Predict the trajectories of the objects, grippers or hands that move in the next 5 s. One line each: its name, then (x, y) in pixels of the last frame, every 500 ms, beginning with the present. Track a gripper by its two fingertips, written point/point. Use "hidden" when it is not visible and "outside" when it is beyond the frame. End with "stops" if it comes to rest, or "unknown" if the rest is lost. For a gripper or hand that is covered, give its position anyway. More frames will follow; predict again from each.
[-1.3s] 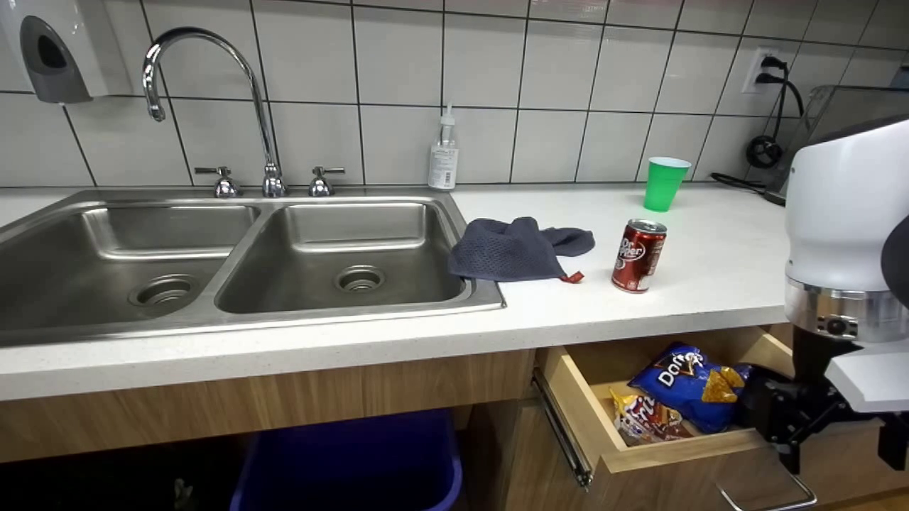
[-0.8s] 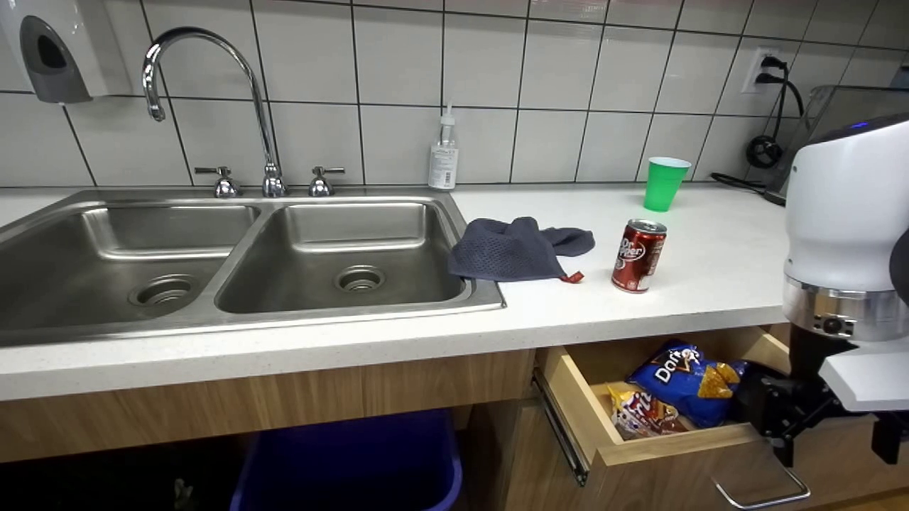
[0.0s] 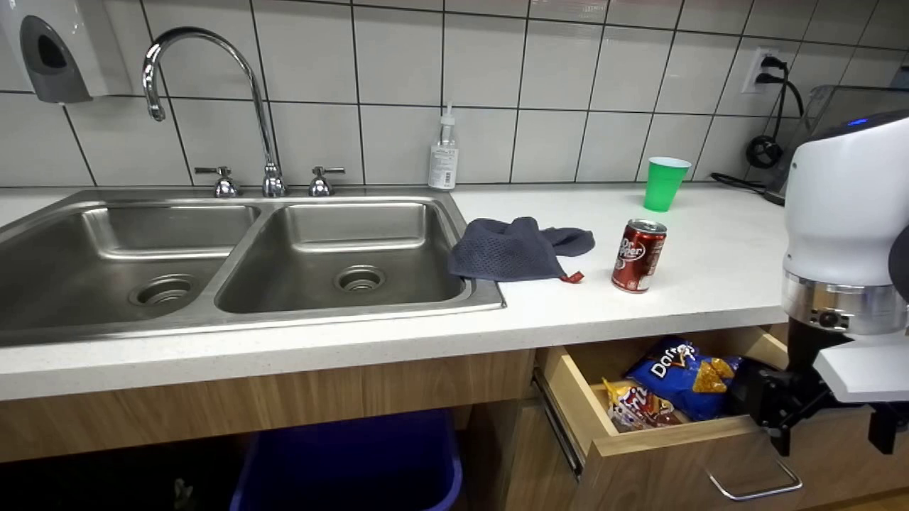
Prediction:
wooden drawer with metal handle: (699, 412) (691, 403) (683, 394) (675, 385) (668, 377) (664, 372) (660, 367) (656, 361) (652, 355) stops
blue Doritos bag: (685, 378) (677, 370) (669, 362) (661, 354) (654, 347) (650, 343) (646, 338) (642, 333) hidden hidden hidden
colorful candy bag: (641, 409) (633, 399) (626, 389) (617, 379) (610, 371) (606, 365) (602, 360) (598, 354) hidden hidden hidden
gripper: (872, 445)/(782, 451) (853, 427)/(768, 432) (839, 415)/(756, 420) (824, 403)/(744, 407) (813, 393)/(736, 397) (806, 386)/(731, 389) (804, 380)/(730, 383) (800, 373)/(726, 374) (793, 365)/(722, 366) stops

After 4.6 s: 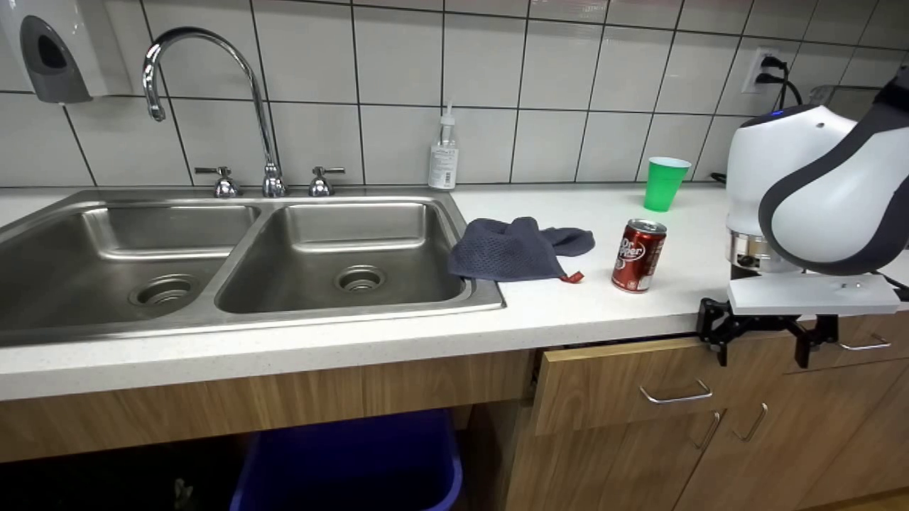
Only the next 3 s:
gripper: (796, 363)/(725, 364) (797, 363)/(725, 364) (800, 358)/(727, 358) (820, 359)/(742, 358) (839, 351)/(755, 349) (838, 325)/(753, 323) (843, 318)/(756, 316)

